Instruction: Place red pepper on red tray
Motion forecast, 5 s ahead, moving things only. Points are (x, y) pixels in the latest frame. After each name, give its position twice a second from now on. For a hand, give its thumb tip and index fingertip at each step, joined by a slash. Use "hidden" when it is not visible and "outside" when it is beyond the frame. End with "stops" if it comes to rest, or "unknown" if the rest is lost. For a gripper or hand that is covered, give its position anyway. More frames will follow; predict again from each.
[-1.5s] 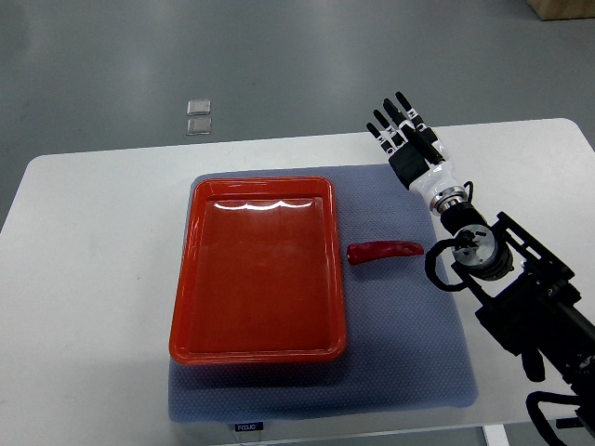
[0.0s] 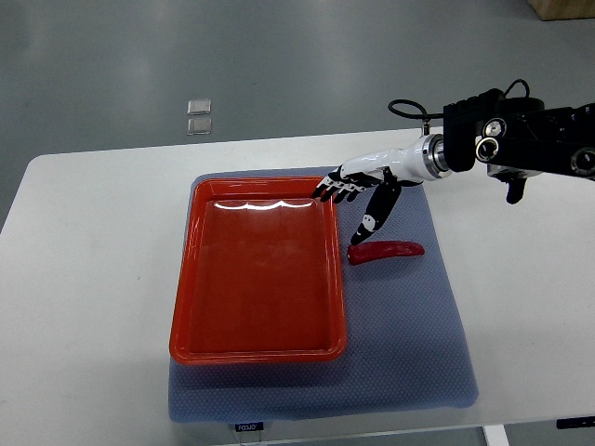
red pepper: (385, 251) (385, 251) (385, 251) (385, 251) (386, 251) (391, 244) (383, 205) (314, 186) (260, 225) (272, 239) (279, 245)
black and white robot hand: (354, 242)/(314, 196) (359, 248)/(324, 199) (365, 263)/(333, 213) (370, 274)/(341, 226) (374, 268)/(351, 238) (377, 256)/(360, 236) (369, 216)/(351, 195) (299, 198)/(281, 177) (244, 237)/(228, 216) (256, 250)/(242, 230) (263, 256)/(250, 235)

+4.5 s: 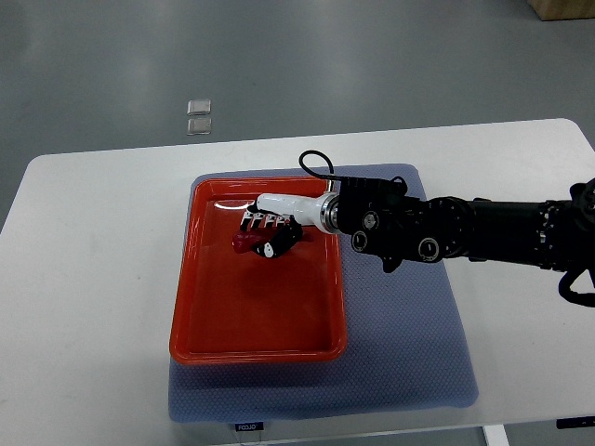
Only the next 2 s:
red pepper: (271, 239) (279, 245) (280, 253) stops
black and white robot hand: (256, 250)/(242, 230) (263, 255)/(250, 235) (269, 271)/(241, 219) (343, 169)/(331, 126) (388, 107)/(385, 70)

